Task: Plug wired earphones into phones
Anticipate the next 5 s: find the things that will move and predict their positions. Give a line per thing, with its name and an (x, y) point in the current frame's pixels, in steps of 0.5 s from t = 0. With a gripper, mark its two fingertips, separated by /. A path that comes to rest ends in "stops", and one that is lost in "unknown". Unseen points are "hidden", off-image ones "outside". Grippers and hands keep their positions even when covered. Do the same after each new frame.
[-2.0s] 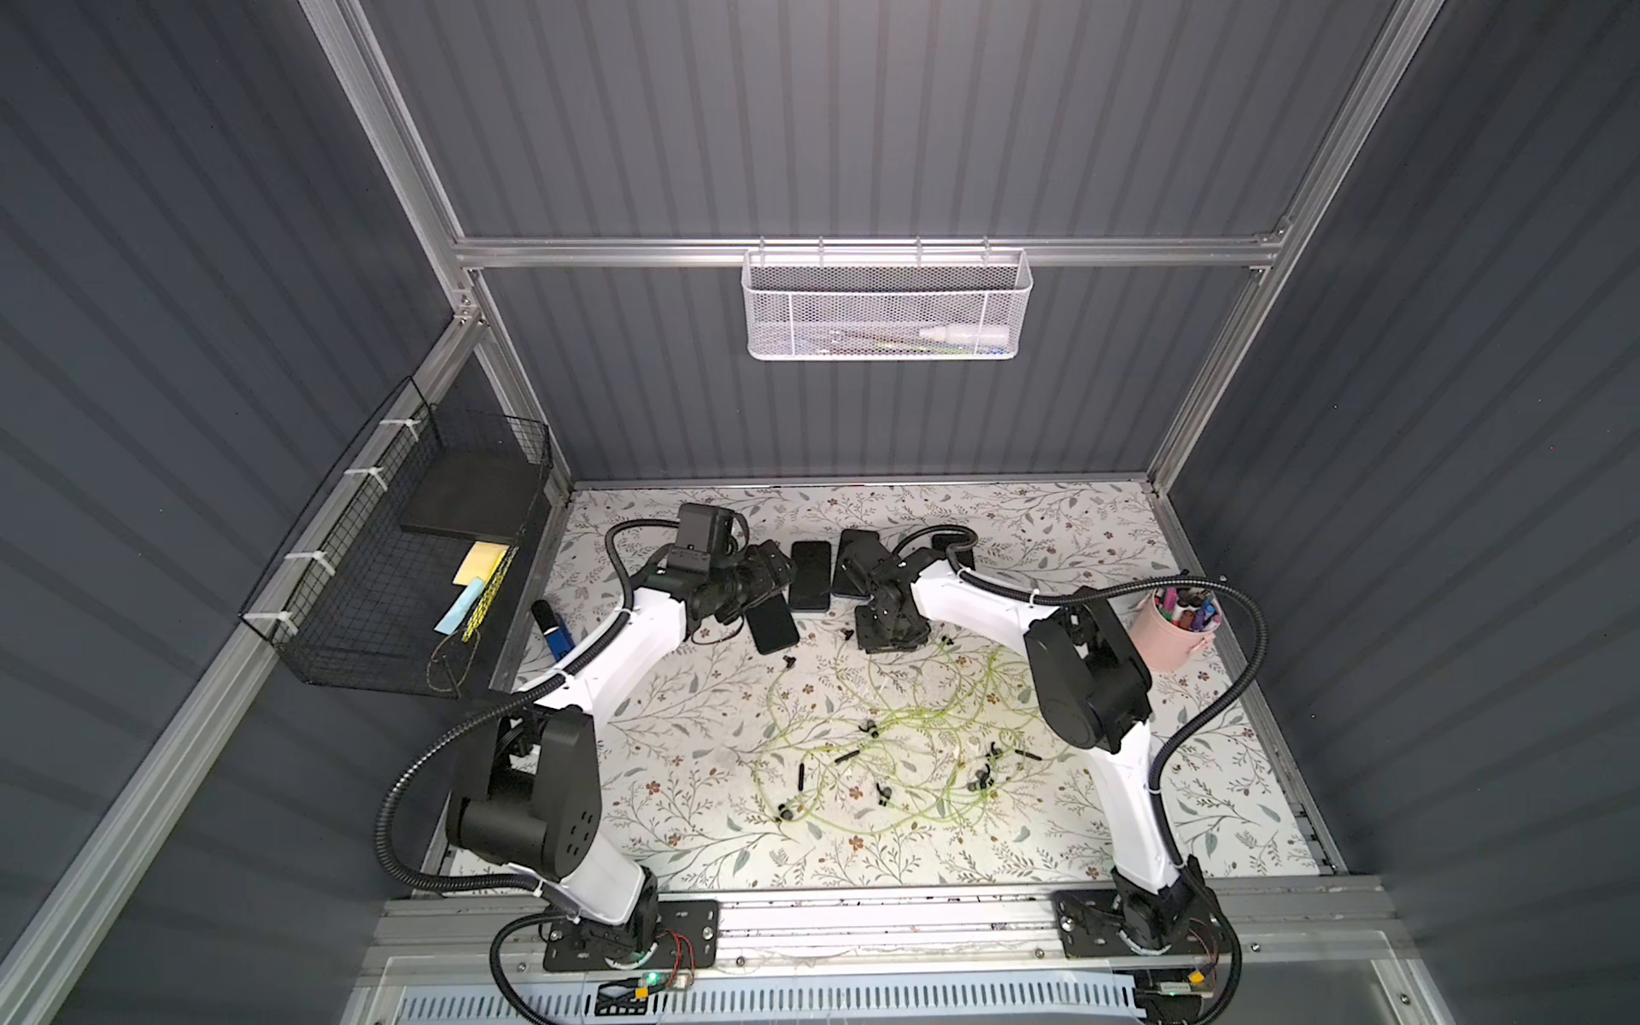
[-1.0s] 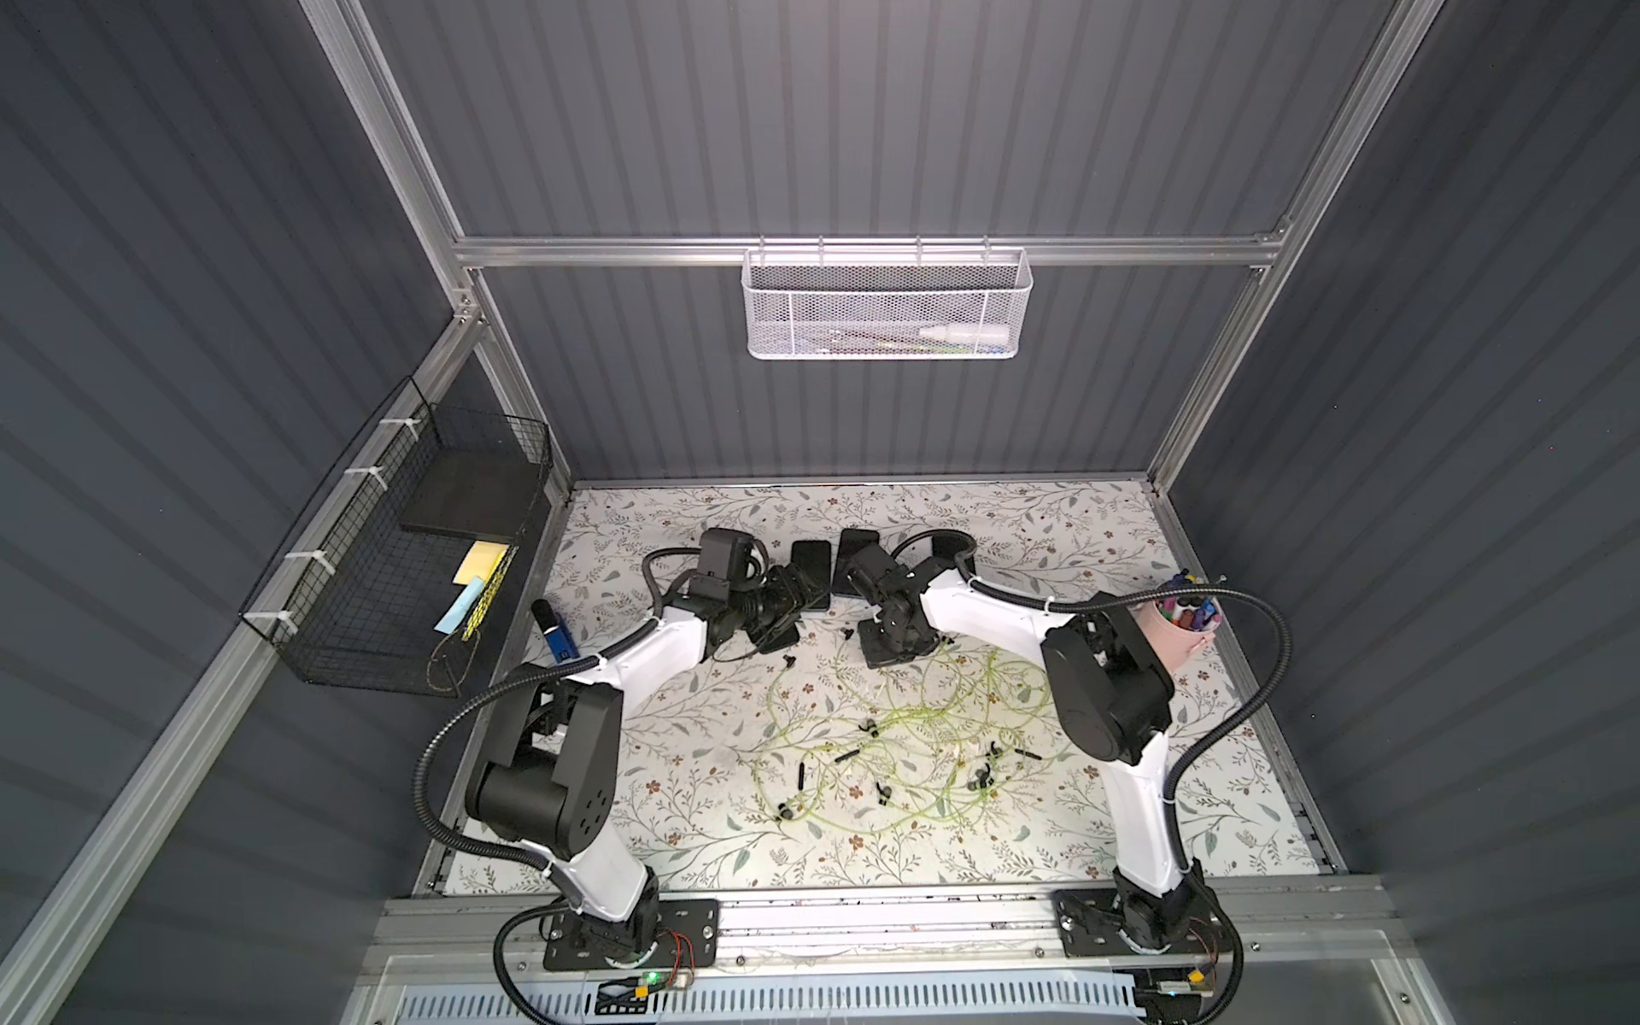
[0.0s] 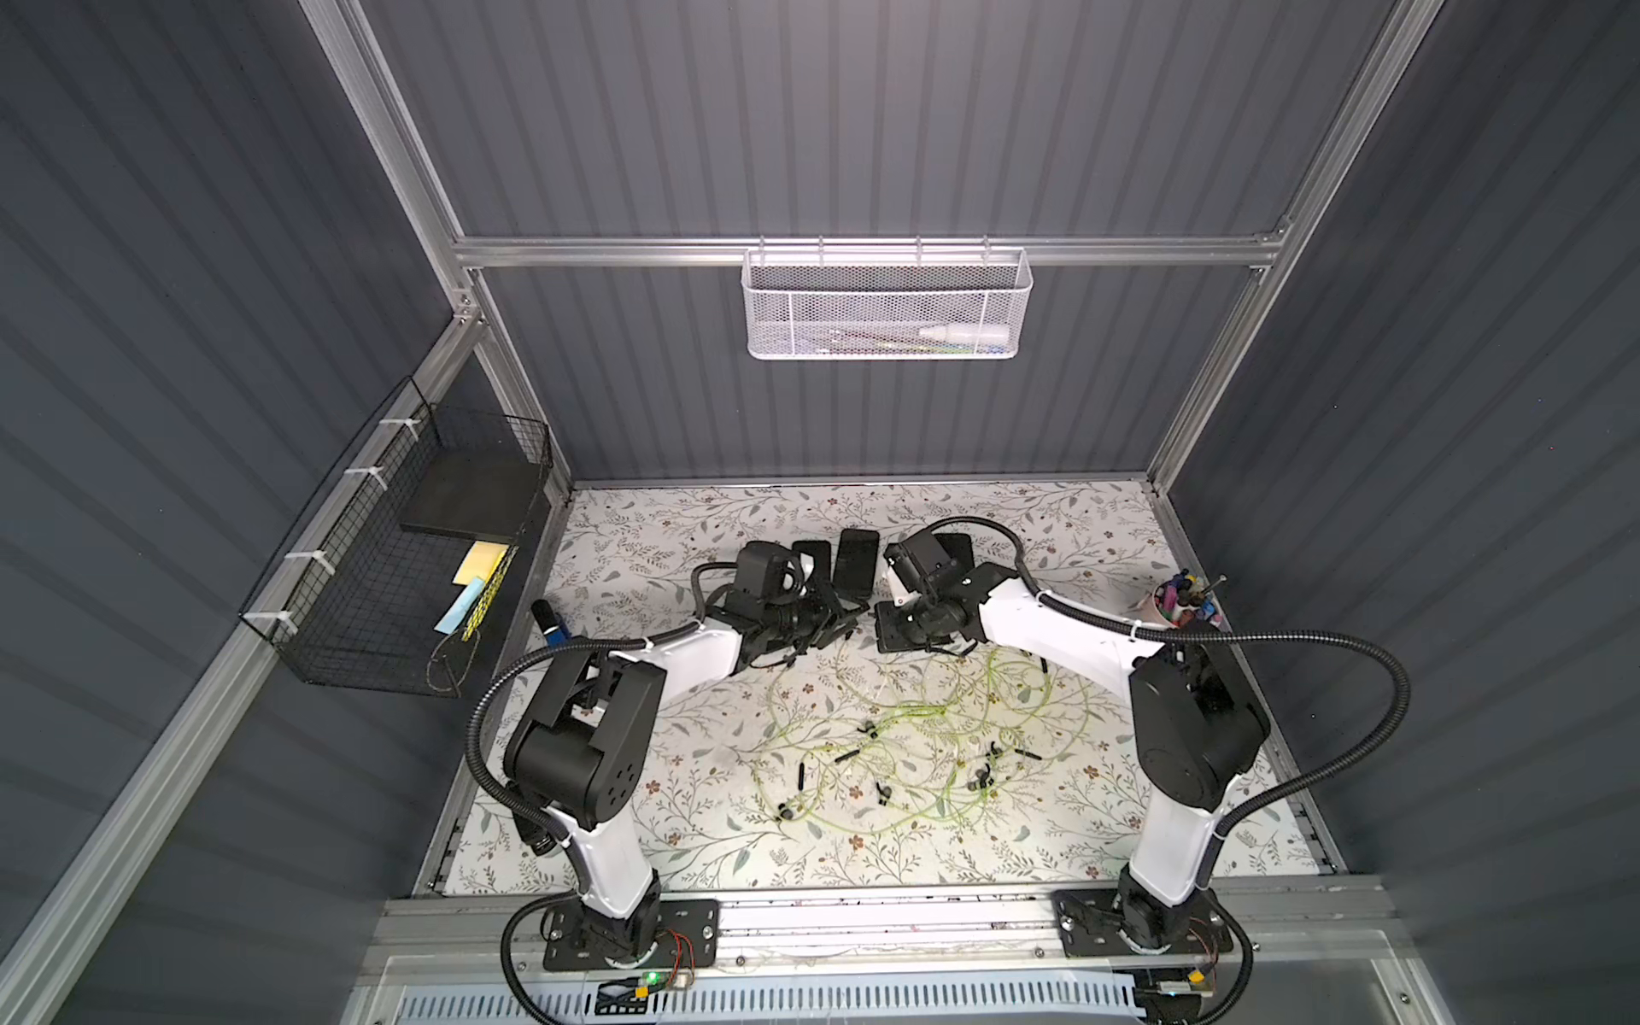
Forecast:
robot's left gripper: (858, 621)/(868, 607) (859, 624)/(867, 614) (861, 619)/(867, 613) (864, 617)/(865, 616) (890, 602)/(890, 602) (898, 583)/(898, 583) (898, 581)/(898, 580) (898, 581)/(898, 580) (897, 583)/(898, 583) (892, 594)/(896, 578) (837, 548)/(872, 535)
robot's right gripper: (879, 633)/(879, 633) (871, 632)/(871, 632) (868, 634)/(869, 634) (865, 633)/(884, 632) (906, 604)/(913, 612) (901, 591)/(904, 597) (902, 584)/(905, 590) (904, 580)/(905, 583) (904, 583)/(905, 587) (905, 586)/(906, 587) (938, 605)/(939, 606)

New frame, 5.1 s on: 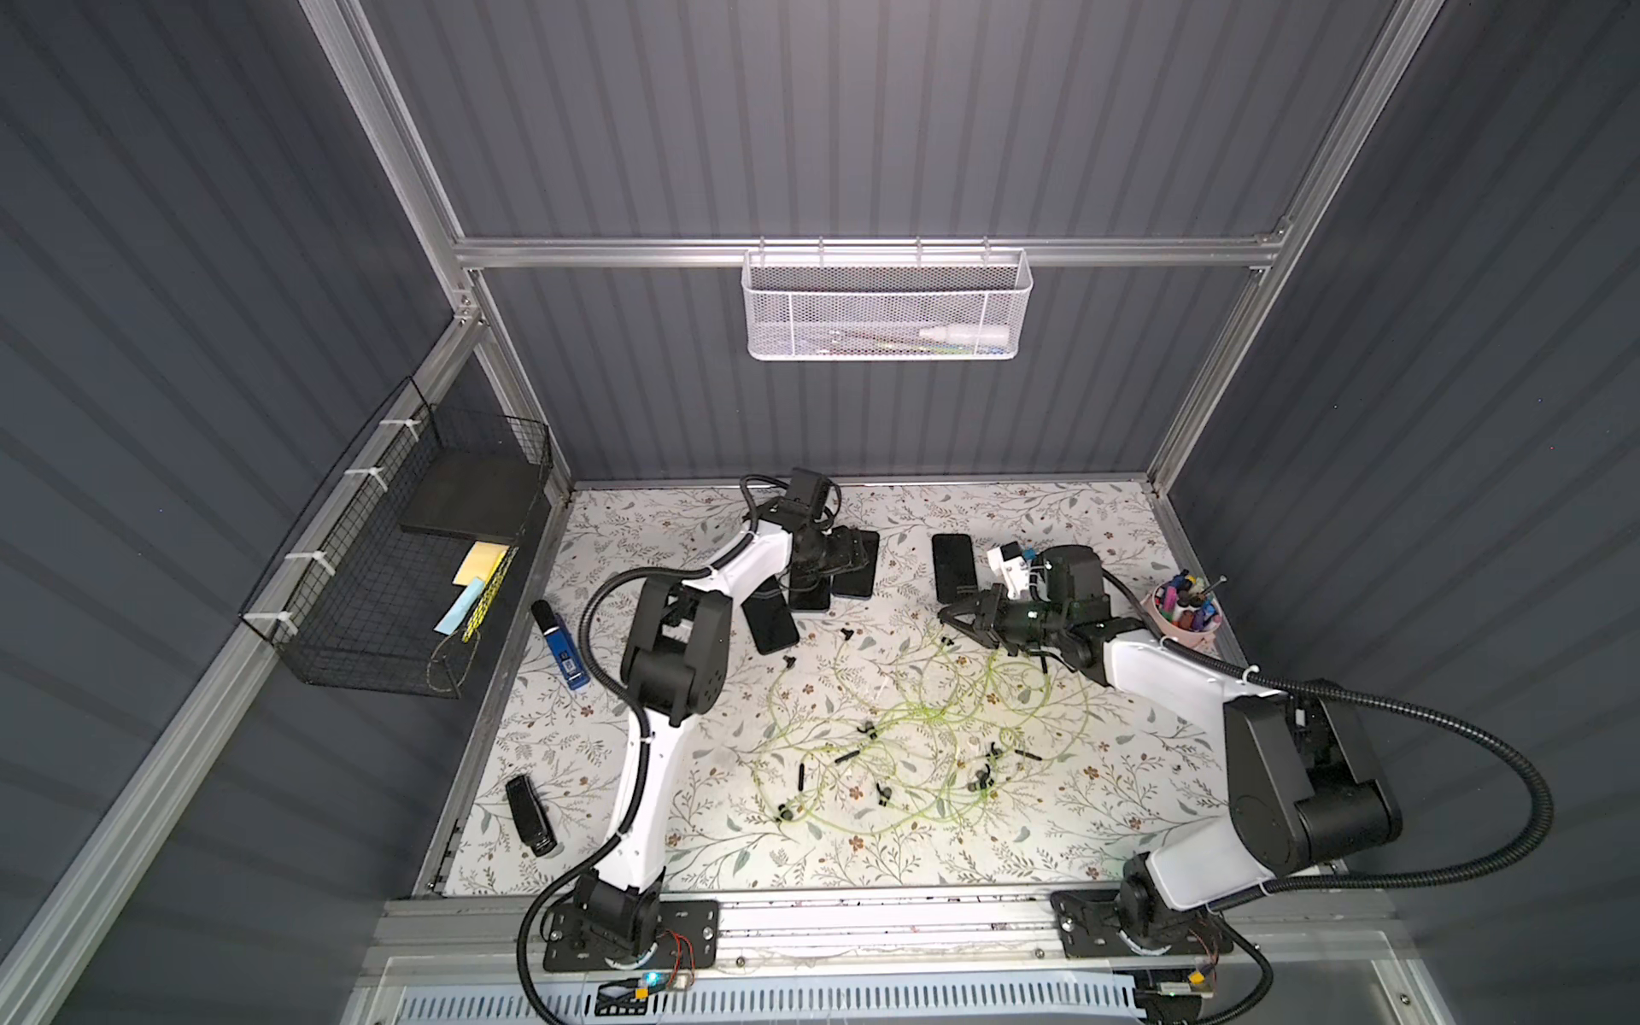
black smartphone: (856, 564) (856, 564) (856, 564) (848, 582) (853, 602) (853, 602) (853, 602) (853, 602) (841, 587) (818, 565) (820, 605)
robot's left gripper: (829, 568)/(867, 559) (835, 567)/(876, 568) (837, 561)/(874, 566) (830, 584)/(868, 592) (832, 599)/(871, 612) (832, 599)/(872, 614) (833, 601)/(873, 616) (834, 605)/(872, 617) (824, 610)/(864, 618) (807, 563)/(839, 535) (819, 627)/(826, 582)
robot's right gripper: (942, 613)/(943, 614) (945, 638)/(946, 640) (944, 638)/(945, 640) (946, 641)/(948, 643) (948, 646)/(950, 648) (948, 647)/(950, 648) (951, 647)/(953, 648) (954, 643)/(956, 645) (947, 646)/(950, 648) (909, 631)/(911, 631) (890, 609)/(892, 608)

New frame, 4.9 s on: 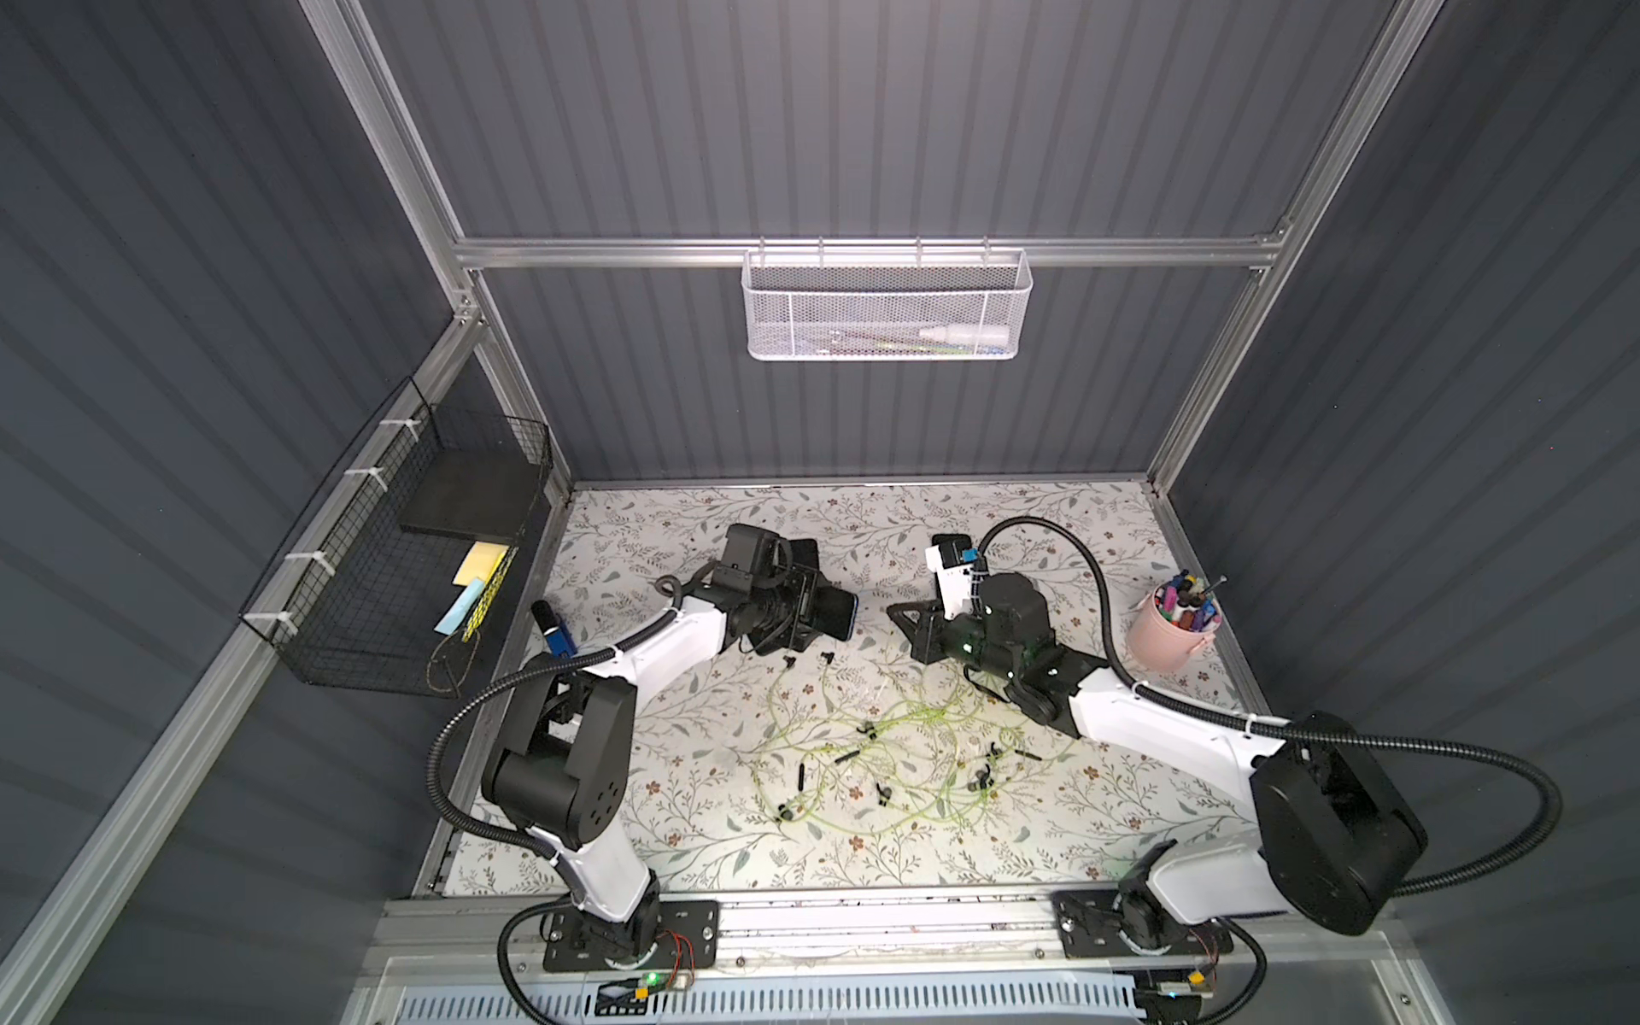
black smartphone: (820, 607) (820, 589) (820, 589) (823, 587) (823, 587) (825, 587) (823, 590) (820, 594) (820, 594) (837, 604) (852, 571)
robot's left gripper: (818, 627)/(827, 583) (825, 613)/(827, 567) (826, 613)/(828, 568) (828, 612)/(831, 566) (828, 612)/(832, 567) (830, 610)/(835, 565) (828, 613)/(833, 568) (821, 618)/(827, 573) (821, 617)/(827, 572) (829, 625)/(843, 583) (837, 575)/(871, 553)
robot's right gripper: (891, 609)/(893, 608) (878, 608)/(880, 608) (869, 603)/(870, 602) (866, 604)/(868, 604) (868, 602)/(870, 602) (869, 599)/(871, 598) (869, 600)/(871, 600) (862, 604)/(863, 604) (859, 603)/(861, 602) (861, 602)/(890, 599) (926, 623)/(960, 627)

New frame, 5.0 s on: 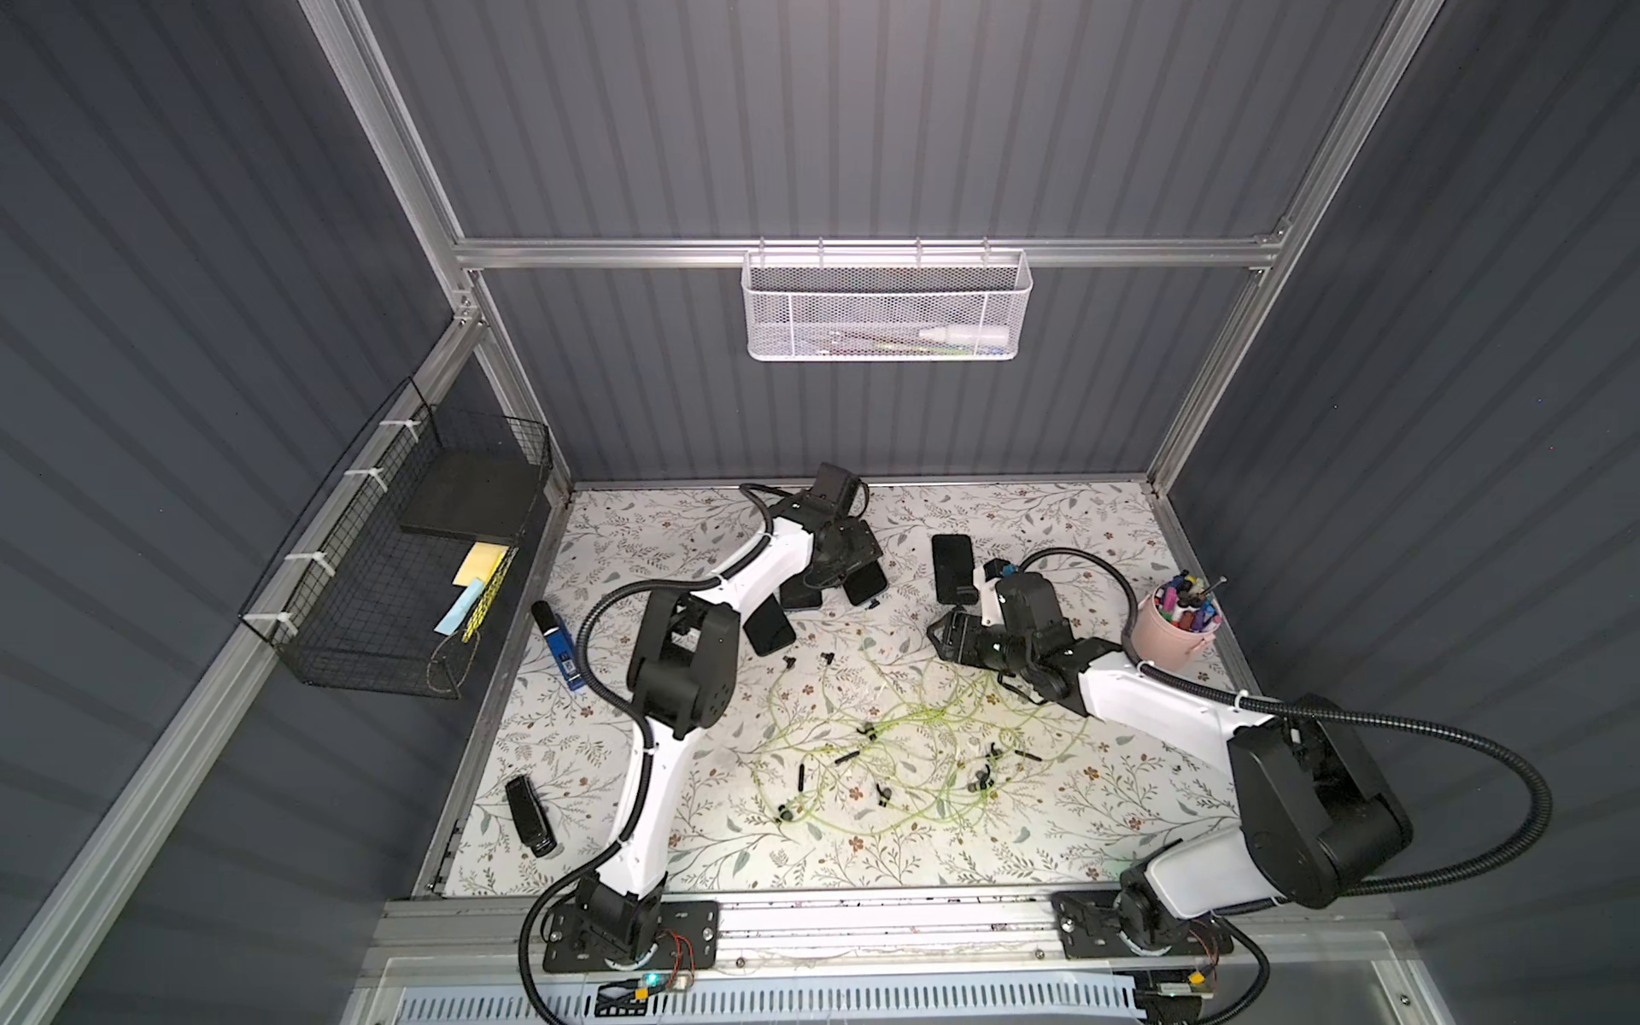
black smartphone: (853, 569) (887, 587) stops
robot's left gripper: (840, 573)/(875, 553) (864, 590)/(903, 587) (867, 585)/(907, 584) (821, 571)/(870, 557) (735, 605)/(776, 585) (733, 625)/(772, 604) (769, 652)/(797, 626) (819, 656)/(834, 641) (825, 648)/(835, 638) (827, 645)/(830, 643) (835, 637)/(836, 636)
robot's right gripper: (928, 626)/(961, 631) (934, 637)/(968, 642) (940, 649)/(977, 653) (893, 647)/(928, 645) (819, 667)/(838, 662) (819, 666)/(829, 663) (849, 671)/(849, 671) (845, 654)/(845, 654) (837, 658)/(837, 658) (836, 655)/(836, 655) (859, 648)/(872, 652)

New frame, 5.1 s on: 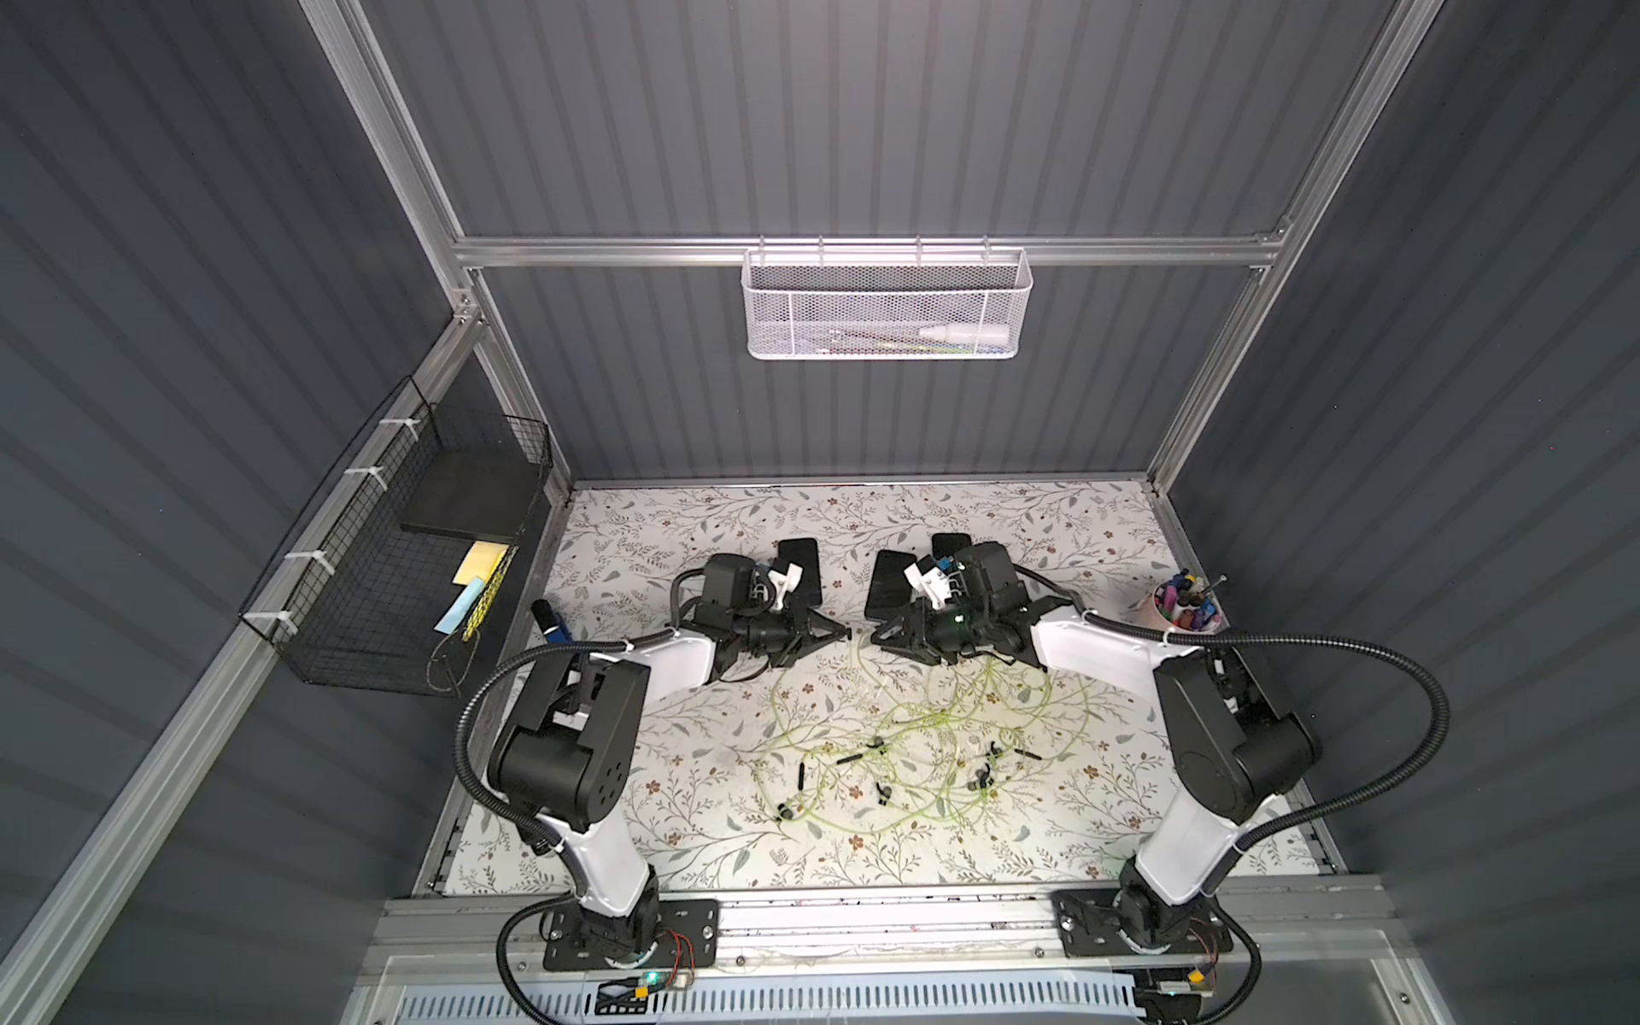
robot's left gripper: (842, 632)/(843, 631) (859, 620)/(859, 619) (864, 613)/(864, 612) (867, 613)/(867, 612) (867, 612)/(867, 612) (815, 547)/(851, 526) (762, 568)/(813, 564) (781, 564)/(833, 570) (779, 589)/(825, 592) (778, 594)/(817, 589) (797, 575)/(826, 545)
robot's right gripper: (871, 639)/(880, 645) (875, 621)/(878, 626) (870, 620)/(872, 623) (868, 616)/(870, 619) (870, 615)/(870, 616) (878, 625)/(878, 626) (902, 635)/(903, 636) (907, 651)/(908, 652) (909, 654)/(910, 655) (912, 660)/(913, 660) (905, 643)/(906, 643)

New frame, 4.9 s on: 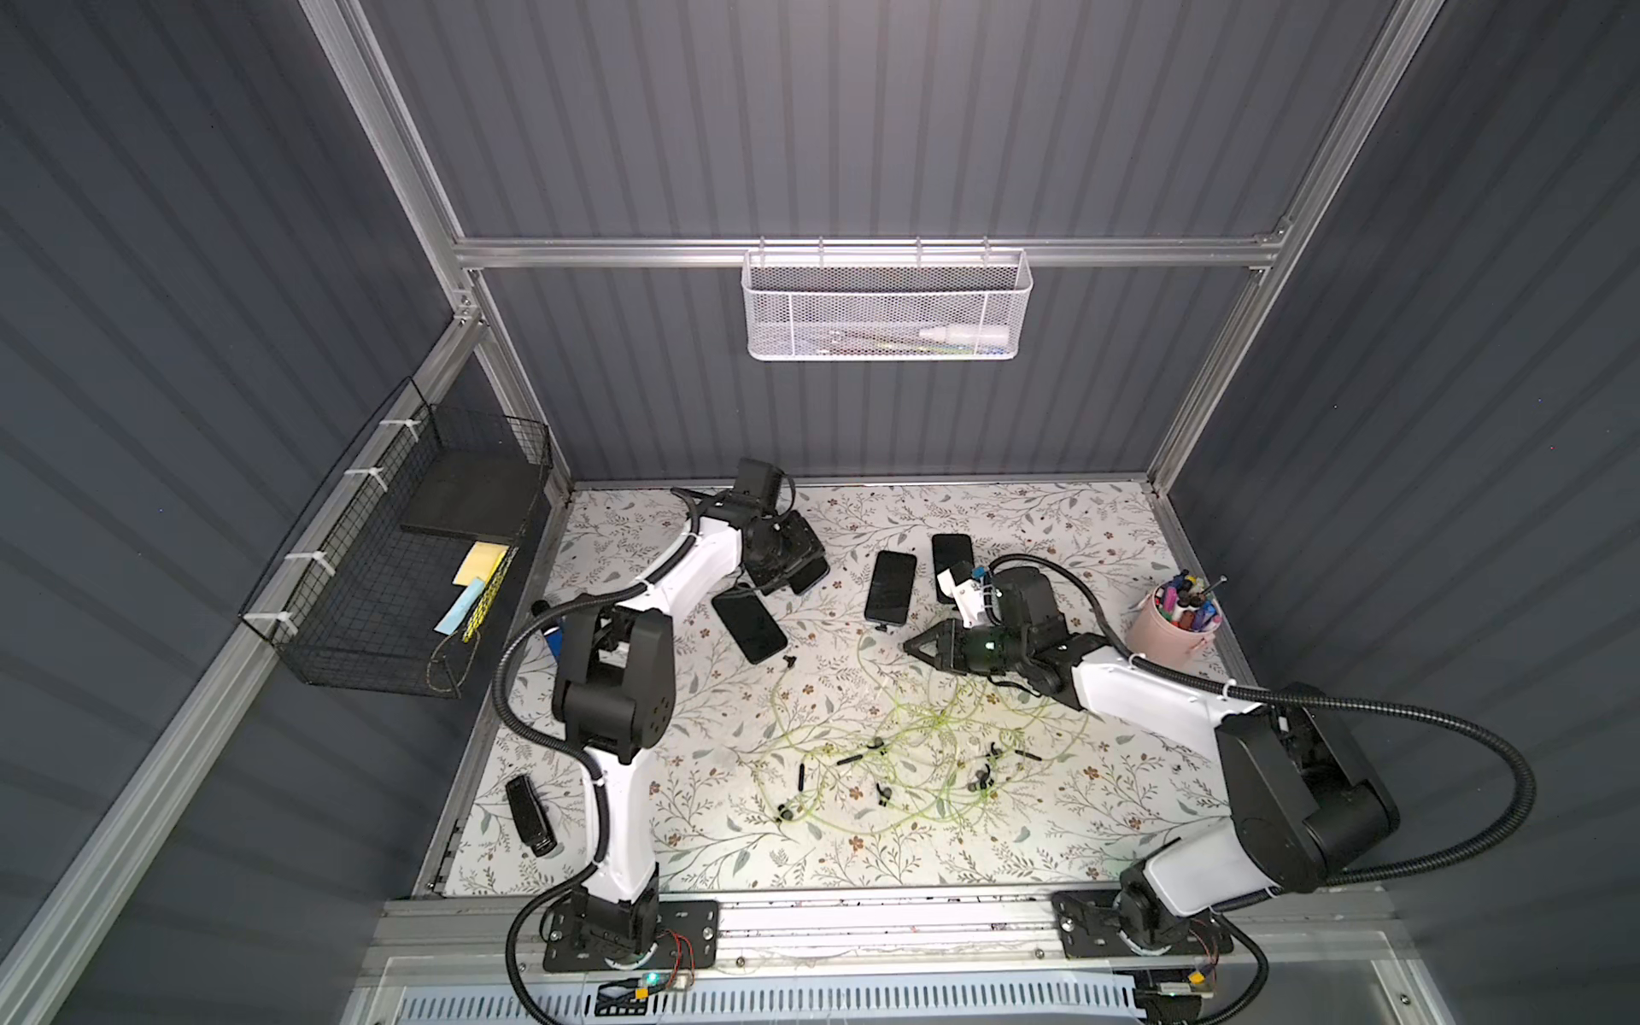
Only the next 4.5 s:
robot's left gripper: (790, 579)/(823, 553) (821, 601)/(830, 556) stops
robot's right gripper: (906, 645)/(908, 646) (870, 626)/(872, 626) (867, 602)/(869, 601) (860, 597)/(862, 596) (856, 598)/(858, 597) (856, 593)/(858, 593) stops

